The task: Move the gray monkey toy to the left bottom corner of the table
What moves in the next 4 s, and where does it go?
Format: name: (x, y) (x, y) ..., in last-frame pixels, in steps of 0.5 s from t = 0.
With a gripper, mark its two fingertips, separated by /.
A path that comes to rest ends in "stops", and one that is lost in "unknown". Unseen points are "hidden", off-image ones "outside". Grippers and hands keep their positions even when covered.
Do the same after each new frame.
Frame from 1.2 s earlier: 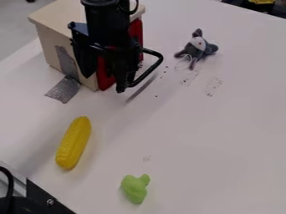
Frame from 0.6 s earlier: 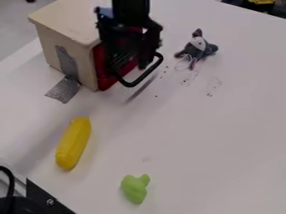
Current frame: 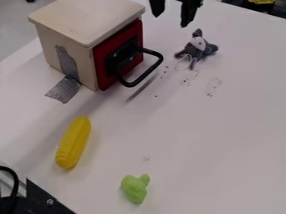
gray plush monkey toy: (197, 48) (196, 47) (192, 39) (188, 31) (160, 38) (96, 67) (32, 96) (12, 120) (25, 129)
black robot gripper: (156, 17)/(184, 27) (174, 22)/(199, 32) (174, 28)/(195, 35) (173, 34)/(192, 39) (147, 49)/(165, 54) (83, 79)/(102, 85) (18, 108)/(39, 117) (1, 130)/(20, 138) (4, 123)/(38, 133)

